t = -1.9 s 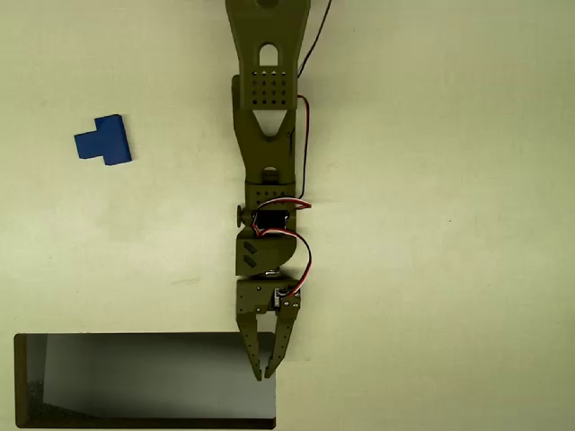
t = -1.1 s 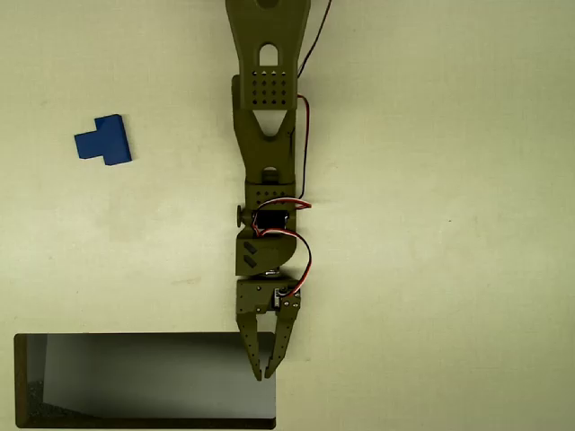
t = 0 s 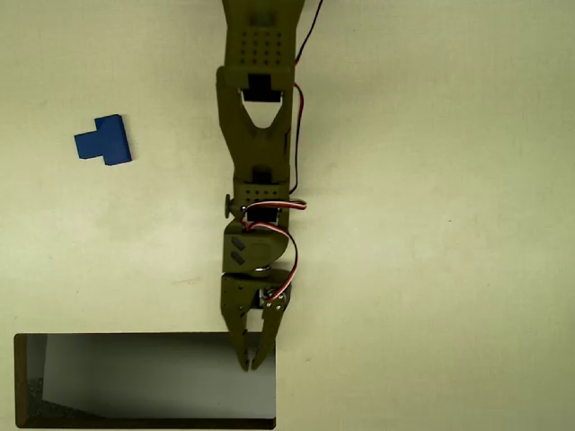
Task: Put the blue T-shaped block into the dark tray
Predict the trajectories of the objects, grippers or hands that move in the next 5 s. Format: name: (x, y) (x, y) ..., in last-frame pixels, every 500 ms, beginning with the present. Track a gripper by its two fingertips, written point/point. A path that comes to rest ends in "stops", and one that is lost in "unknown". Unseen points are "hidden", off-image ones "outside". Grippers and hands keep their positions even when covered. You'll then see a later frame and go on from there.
blue T-shaped block: (106, 141) (106, 141) (106, 141) (112, 144) (123, 148) (205, 181) (207, 180) (207, 180) (185, 207) (155, 232) (148, 237)
olive robot gripper: (246, 371)/(253, 369) (190, 186)/(199, 186) (102, 100)/(109, 97) (102, 119)/(108, 115) (108, 137)/(114, 133) (181, 181)/(188, 176) (167, 152)/(174, 149) (215, 149)/(222, 147) (197, 183)/(204, 182) (167, 214)/(175, 213) (131, 203)/(138, 201)

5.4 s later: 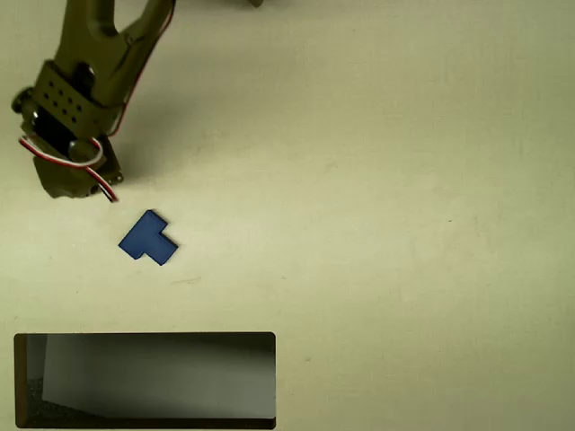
blue T-shaped block: (148, 237) (188, 263) (219, 282) (223, 288) (227, 314) hidden (133, 333) hidden hidden hidden hidden
olive robot gripper: (98, 185)/(105, 183) (162, 244)/(169, 242) (189, 224)/(196, 222) (214, 246)/(222, 244) (214, 301)/(221, 299) (205, 349)/(212, 347) (238, 379)/(246, 377) (255, 382)/(263, 380) stops

